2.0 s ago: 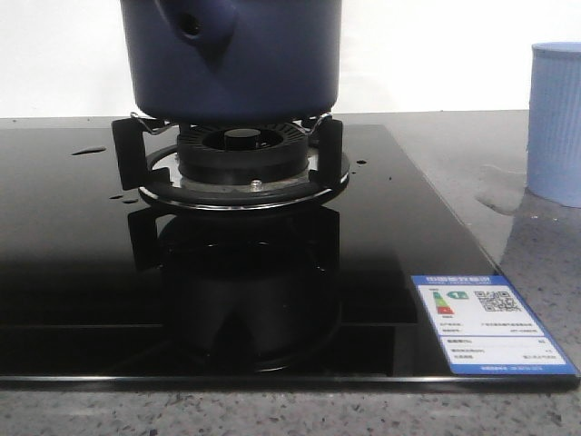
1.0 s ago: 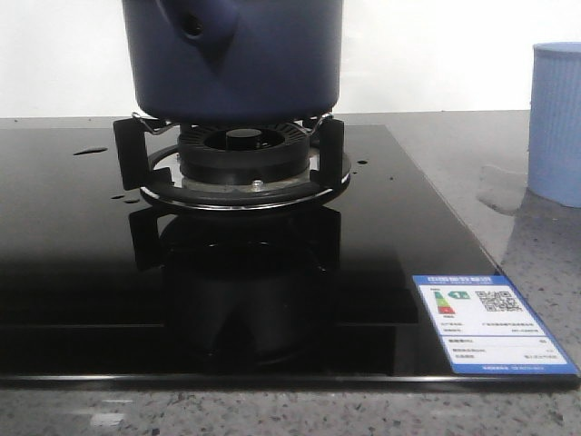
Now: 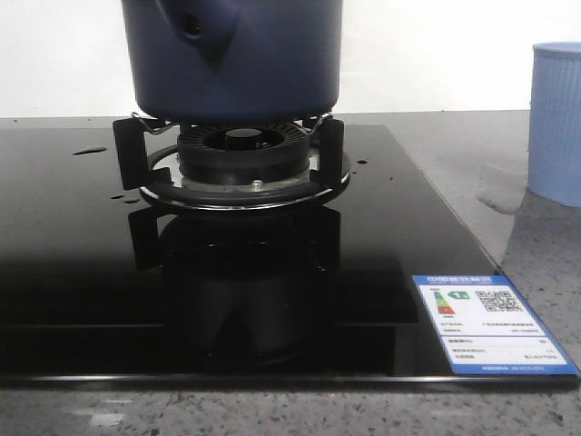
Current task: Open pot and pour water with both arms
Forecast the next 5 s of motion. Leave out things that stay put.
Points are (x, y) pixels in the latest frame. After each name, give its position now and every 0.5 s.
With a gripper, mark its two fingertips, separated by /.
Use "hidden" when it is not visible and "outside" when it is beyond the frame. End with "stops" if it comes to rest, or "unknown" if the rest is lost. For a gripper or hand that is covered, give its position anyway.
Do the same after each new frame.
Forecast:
light blue ribbed cup: (556, 124) (556, 124) (556, 124) (555, 124) (553, 124) (541, 94) hidden hidden hidden (350, 1) hidden
right gripper: outside outside outside (536, 112)/(553, 96) (522, 112)/(541, 98) (494, 86)/(514, 76) outside outside outside outside outside

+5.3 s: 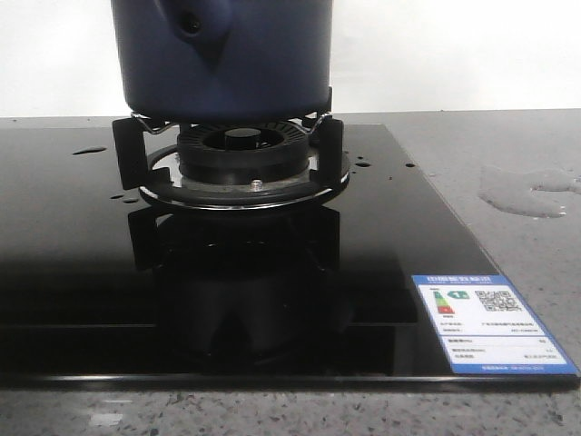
light blue ribbed cup: hidden hidden hidden hidden hidden hidden (537, 88) (531, 112) (530, 121) stops
right gripper: outside outside outside outside outside outside (492, 88)/(509, 76) (475, 106)/(495, 92) (466, 105)/(490, 91) outside outside

